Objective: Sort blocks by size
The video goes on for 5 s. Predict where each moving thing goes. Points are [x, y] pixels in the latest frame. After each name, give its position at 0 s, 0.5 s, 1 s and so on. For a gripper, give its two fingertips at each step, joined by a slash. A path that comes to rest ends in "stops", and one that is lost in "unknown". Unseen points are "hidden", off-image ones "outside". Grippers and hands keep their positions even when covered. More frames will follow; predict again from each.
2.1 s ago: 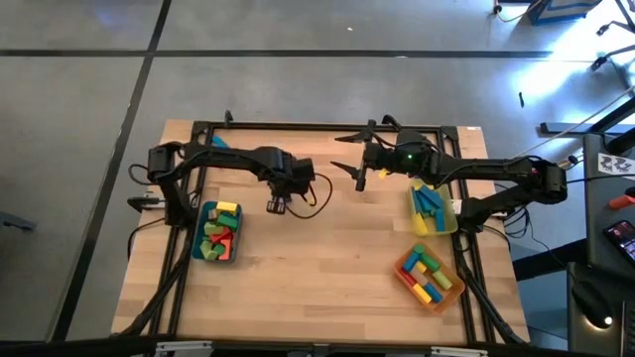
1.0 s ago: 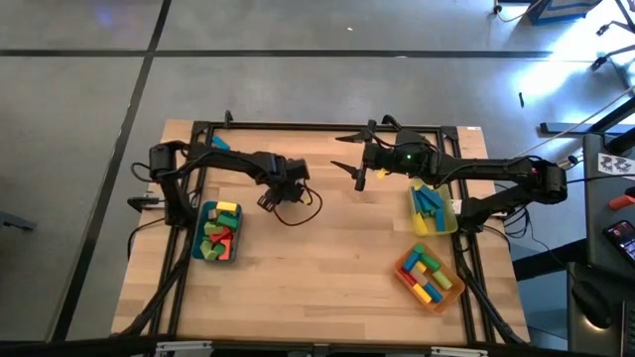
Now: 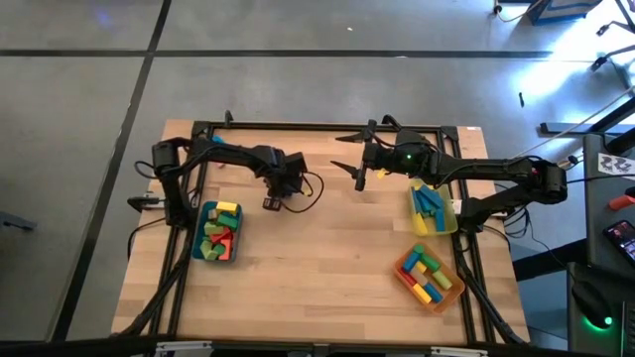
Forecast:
dark blue block: hidden [292, 175] [292, 169] [294, 167] [295, 169] [296, 169] [296, 169] [296, 169] [296, 169] [295, 170] [309, 163]
robot's left gripper: [282, 191]/[282, 193] [288, 182]/[288, 184] [291, 164]/[292, 167] [298, 169]/[298, 173] [299, 170]/[299, 174] [299, 170]/[299, 174] [297, 172]/[298, 176] [298, 170]/[298, 174] [298, 170]/[298, 175] [298, 168]/[298, 176] [288, 165]/[289, 182]
robot's right gripper: [331, 161]/[335, 139] [331, 160]/[335, 139] [326, 171]/[327, 148] [304, 173]/[303, 151] [294, 183]/[291, 164] [289, 173]/[289, 169] stops

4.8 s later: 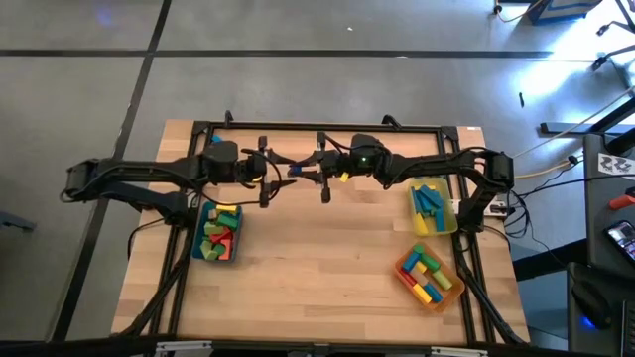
dark blue block: [295, 170] [330, 154] hidden hidden [421, 197] [422, 199] stops
robot's left gripper: [296, 163]/[297, 180] [276, 172]/[276, 188] [277, 174]/[277, 190] [277, 174]/[277, 190] [277, 174]/[277, 190] [270, 158]/[275, 173] [249, 136]/[259, 147] [238, 134]/[242, 138] [227, 148]/[227, 148] [222, 147]/[223, 147] [235, 154]/[235, 154]
robot's right gripper: [289, 172]/[289, 168] [309, 157]/[309, 153] [371, 147]/[373, 143] [411, 168]/[415, 166] [421, 191]/[425, 189] [400, 178]/[410, 171] [353, 140]/[361, 130] [328, 134]/[334, 121] stops

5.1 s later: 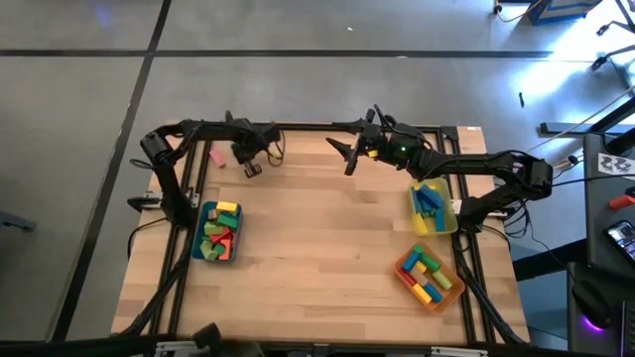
light blue block: hidden hidden hidden hidden hidden hidden hidden hidden [285, 190] hidden [285, 175]
robot's left gripper: [240, 157]/[240, 157] [268, 184]/[268, 184] [278, 193]/[278, 193] [280, 194]/[279, 196] [284, 189]/[276, 199] [282, 186]/[275, 194] [279, 184]/[273, 193] [277, 185]/[276, 192] [277, 189]/[278, 195] [279, 187]/[279, 192] [283, 173]/[284, 179]
robot's right gripper: [326, 137]/[332, 124] [326, 138]/[332, 125] [326, 140]/[331, 126] [332, 141]/[337, 127] [332, 143]/[338, 129] [332, 143]/[338, 129] [332, 143]/[338, 129] [332, 143]/[338, 129] [332, 143]/[338, 129] [332, 145]/[338, 131] [326, 157]/[328, 142]

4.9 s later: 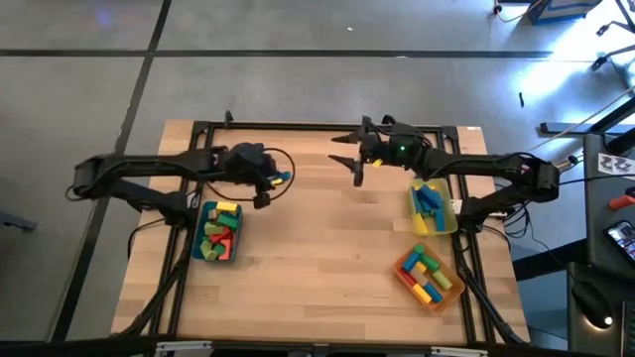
light blue block: [284, 177] [291, 167] [293, 167] [295, 168] [295, 170] [297, 166] [335, 149] hidden [426, 204] [428, 215] [429, 219]
robot's left gripper: [281, 177]/[282, 183] [290, 165]/[291, 172] [294, 163]/[295, 170] [295, 170]/[296, 177] [295, 169]/[296, 177] [290, 167]/[292, 180] [272, 185]/[273, 197] stops
robot's right gripper: [329, 154]/[332, 139] [318, 158]/[319, 142] [307, 171]/[307, 155] [290, 173]/[290, 157] [289, 172]/[289, 164] [290, 171]/[290, 163] [320, 151]/[323, 143] [376, 159]/[380, 153] [413, 188]/[419, 185] [425, 204]/[432, 199] [402, 184]/[417, 174]

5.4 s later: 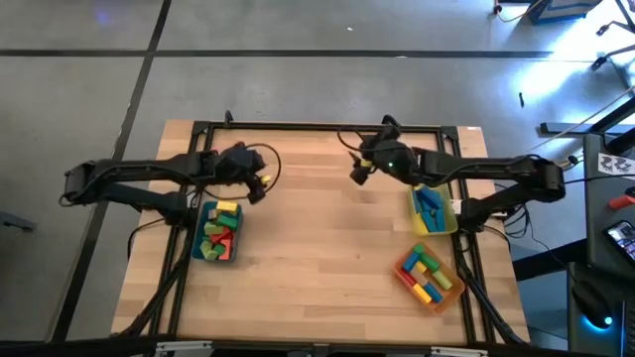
robot's left gripper: [267, 168]/[271, 179] [240, 148]/[244, 153] [223, 160]/[223, 160] [216, 159]/[216, 160] [224, 165]/[224, 165] [252, 178]/[252, 178] [275, 193]/[275, 193] [277, 192]/[277, 193] [277, 189]/[269, 199] stops
robot's right gripper: [352, 153]/[364, 138] [332, 134]/[343, 117] [333, 140]/[344, 123] [331, 143]/[341, 125] [330, 145]/[339, 127] stops

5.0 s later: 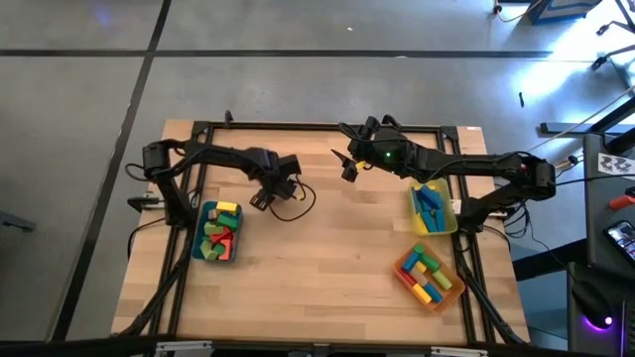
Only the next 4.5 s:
pink block: hidden hidden [290, 187] [290, 187] [289, 188] [282, 177] [281, 172] [285, 174] [288, 179] [289, 180]
robot's left gripper: [280, 187]/[273, 197] [279, 188]/[278, 194] [284, 185]/[285, 193] [283, 186]/[284, 196] [285, 190]/[285, 195] [284, 176]/[285, 182] [280, 171]/[281, 177] [285, 175]/[286, 181] [290, 178]/[290, 185] [290, 178]/[290, 185]
robot's right gripper: [332, 149]/[340, 131] [332, 149]/[340, 131] [332, 149]/[340, 131] [332, 149]/[340, 131] [332, 150]/[340, 132] [330, 155]/[337, 136] [310, 172]/[311, 151] [290, 184]/[289, 164] [286, 186]/[285, 166] [286, 182]/[285, 174]

